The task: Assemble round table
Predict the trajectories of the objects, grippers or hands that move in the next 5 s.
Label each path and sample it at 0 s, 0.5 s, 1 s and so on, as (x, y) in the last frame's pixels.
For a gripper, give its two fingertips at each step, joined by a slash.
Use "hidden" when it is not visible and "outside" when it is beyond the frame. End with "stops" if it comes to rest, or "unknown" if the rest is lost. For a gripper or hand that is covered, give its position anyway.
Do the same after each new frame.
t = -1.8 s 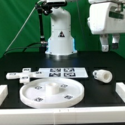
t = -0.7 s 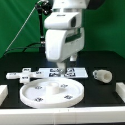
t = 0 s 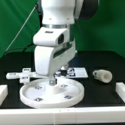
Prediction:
white round tabletop: (52, 93) (52, 93) (52, 93) (58, 93) (73, 93) (84, 94) (86, 95) (87, 95) stops
gripper: (54, 84)/(63, 76) (49, 91)/(58, 82) (48, 92)/(54, 86) (48, 92)/(54, 86) (67, 93)/(72, 87) (81, 95)/(86, 89) (82, 96)/(88, 90) (74, 83)/(82, 75) (83, 67)/(94, 63) (82, 67)/(97, 63) (94, 66)/(113, 65)

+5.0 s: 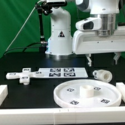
white cylindrical table leg: (103, 76) (103, 76) (103, 76) (103, 76) (103, 76) (103, 76) (103, 75) (101, 71) (97, 60) (96, 62) (96, 66)
gripper: (94, 66)/(113, 65) (93, 66)/(111, 65) (95, 67)/(114, 67) (95, 71)/(112, 70) (97, 76)/(114, 75) (97, 79)/(114, 79) (100, 79)/(111, 79) (98, 72)/(110, 70) (94, 65)/(105, 62) (94, 67)/(106, 64) (92, 68)/(105, 64)

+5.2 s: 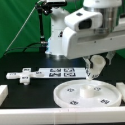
white cylindrical table leg: (95, 67) (94, 57) (92, 64) (88, 70) (89, 71) (89, 74) (88, 76) stops
gripper: (92, 67)/(105, 65) (89, 53)/(103, 51) (87, 57)/(101, 56) (83, 62)/(96, 61) (84, 64)/(97, 63) (84, 68)/(97, 67) (83, 69)/(96, 68) (77, 67)/(98, 66) (75, 63)/(96, 62) (80, 63)/(100, 61) (81, 64)/(102, 60)

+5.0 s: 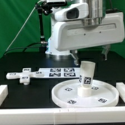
gripper: (81, 64)/(102, 60) (76, 68)/(96, 65) (78, 69)/(94, 66) (80, 68)/(93, 66) (80, 68)/(93, 67) (81, 67)/(92, 68) (85, 67)/(90, 69) (88, 66)/(91, 69) (85, 66)/(99, 68) (79, 67)/(100, 66) (75, 69)/(98, 65)

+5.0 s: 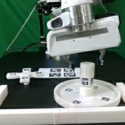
gripper: (75, 69)/(98, 65) (81, 69)/(100, 65) (83, 71)/(96, 66) (88, 73)/(92, 67) (89, 74)/(88, 68) (88, 73)/(86, 69) (87, 73)/(87, 69) (84, 73)/(90, 70) (81, 73)/(92, 70) (80, 73)/(93, 71) (79, 72)/(93, 72)

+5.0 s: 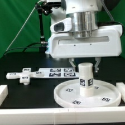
gripper: (79, 72)/(93, 72) (79, 72)/(92, 73) (84, 71)/(90, 73) (88, 70)/(90, 74) (84, 70)/(94, 74) (80, 71)/(98, 73) (80, 73)/(102, 71) (81, 74)/(102, 70) (83, 76)/(99, 70) (88, 76)/(96, 70) (92, 77)/(91, 70)

